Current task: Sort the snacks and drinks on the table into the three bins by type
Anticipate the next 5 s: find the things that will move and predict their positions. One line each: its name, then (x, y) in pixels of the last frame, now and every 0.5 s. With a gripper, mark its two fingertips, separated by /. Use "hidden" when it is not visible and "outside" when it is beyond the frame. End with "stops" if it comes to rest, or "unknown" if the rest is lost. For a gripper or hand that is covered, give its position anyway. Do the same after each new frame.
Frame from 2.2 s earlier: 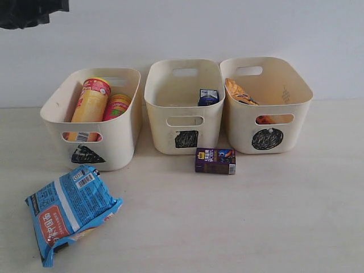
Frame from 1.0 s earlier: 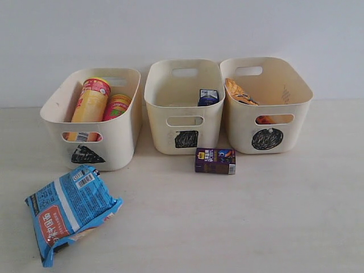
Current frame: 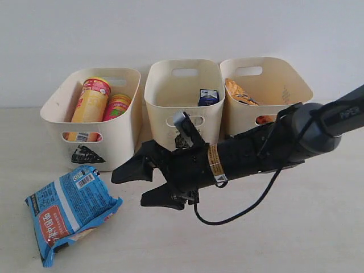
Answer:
blue snack bag: (71, 210) (71, 210) (71, 210) (68, 212) (73, 212) (84, 190) (105, 84) (212, 32) (296, 10) (285, 62) (268, 96)
robot's right gripper: (112, 178)/(139, 199) (103, 186)/(131, 204) (79, 194)/(109, 209) (70, 199)/(97, 210) (86, 209)/(87, 209) (100, 197)/(101, 197) (115, 72)/(116, 72) (256, 13)/(256, 14) outside (302, 47)/(305, 46) (296, 31)/(304, 30)

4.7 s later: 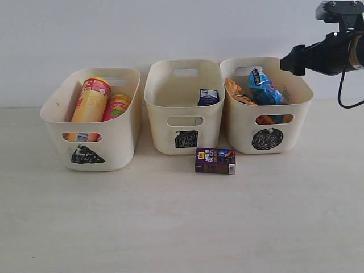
purple juice carton: (216, 161) (216, 161) (216, 161) (216, 161) (216, 161) (216, 161) (216, 161) (216, 161) (217, 163) (219, 169) (223, 187)
robot's right gripper: (282, 61)/(313, 59) (283, 16)/(283, 16) (234, 28)/(234, 28) (237, 55)/(237, 55) (276, 141)/(276, 141) (231, 169)/(245, 153) (210, 181)/(226, 152) (201, 174)/(215, 146) (200, 177)/(214, 152) (206, 171)/(212, 160) (211, 183)/(213, 181)

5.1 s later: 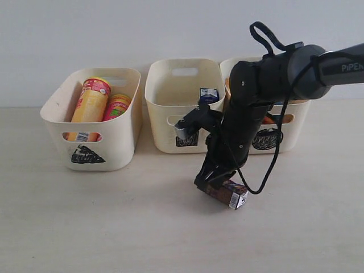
purple juice carton: (224, 192) (217, 202) (215, 204) (215, 204) (217, 170) (201, 95) (186, 59) (181, 85) (183, 122) stops
robot's right gripper: (212, 186)/(214, 184) (211, 173)/(211, 173) (201, 197)/(226, 170) (202, 214)/(226, 189) (212, 188)/(224, 173) (190, 51)/(209, 37) (175, 72)/(192, 61) (176, 80)/(202, 66) (226, 77)/(227, 77) (329, 60)/(330, 60) outside

